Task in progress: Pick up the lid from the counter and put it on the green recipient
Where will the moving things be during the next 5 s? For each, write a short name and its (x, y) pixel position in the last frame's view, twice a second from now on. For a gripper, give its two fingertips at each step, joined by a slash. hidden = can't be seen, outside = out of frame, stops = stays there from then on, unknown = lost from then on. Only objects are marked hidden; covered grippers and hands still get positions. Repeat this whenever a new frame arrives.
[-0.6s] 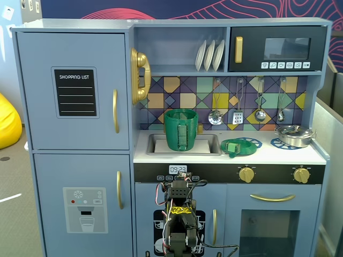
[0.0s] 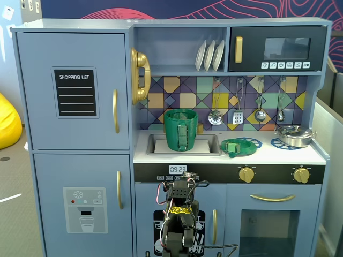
green plastic lid: (238, 147) (238, 147) (238, 147) (238, 147) (238, 147) (235, 138) (223, 116) (194, 100) (181, 102) (181, 109) (181, 113)
black robot gripper: (184, 187)/(189, 187) (206, 168)/(210, 169) (225, 152)/(230, 154) (230, 147)/(238, 152) (230, 146)/(238, 150) (227, 137)/(233, 140) (216, 115)/(222, 118) (190, 102)/(197, 102) (178, 104)/(186, 104) (178, 110)/(188, 110) (178, 113)/(189, 113)

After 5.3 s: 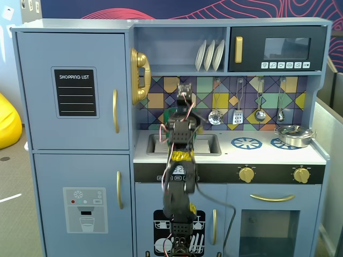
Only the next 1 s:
black robot gripper: (178, 112)/(190, 112) (178, 148)/(187, 148) (178, 184)/(183, 184)

